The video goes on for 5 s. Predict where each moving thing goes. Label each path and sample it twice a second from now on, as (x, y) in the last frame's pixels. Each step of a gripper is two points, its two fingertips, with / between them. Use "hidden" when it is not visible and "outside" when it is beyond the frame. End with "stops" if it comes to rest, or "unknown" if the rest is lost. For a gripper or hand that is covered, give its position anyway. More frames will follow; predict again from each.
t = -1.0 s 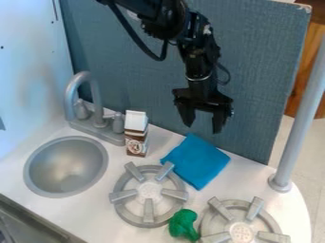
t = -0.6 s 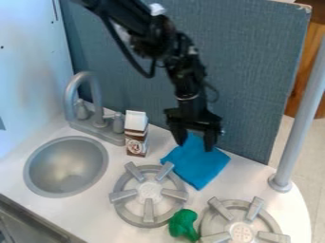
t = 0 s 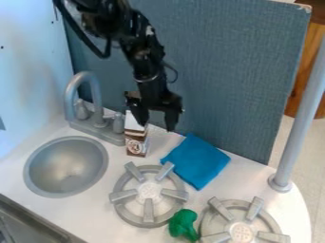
brown and white milk carton: (137, 134) (137, 134) (137, 134) (137, 134) (137, 134) (138, 133) (139, 133) (141, 135) (149, 128) (193, 151) (238, 175)
black robot gripper: (143, 126)/(170, 131) (125, 109)/(154, 114) (113, 99)/(140, 103) (109, 102)/(135, 106) (113, 114)/(139, 118) (120, 118)/(146, 122) (127, 123)/(154, 126) (129, 126)/(153, 129) (136, 118)/(159, 121) (181, 140)/(206, 146) (226, 161)/(252, 171)

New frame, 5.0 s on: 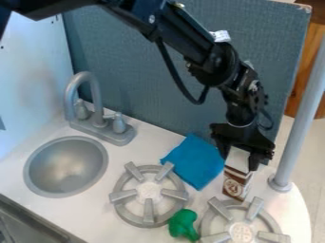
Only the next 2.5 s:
brown and white milk carton: (238, 175) (240, 173) (241, 173) (243, 169) (245, 167) (246, 166)
black robot gripper: (226, 161)/(252, 171) (230, 158)/(255, 168) (232, 157)/(255, 167) (233, 153)/(258, 164) (236, 150)/(262, 162) (238, 149)/(265, 160)

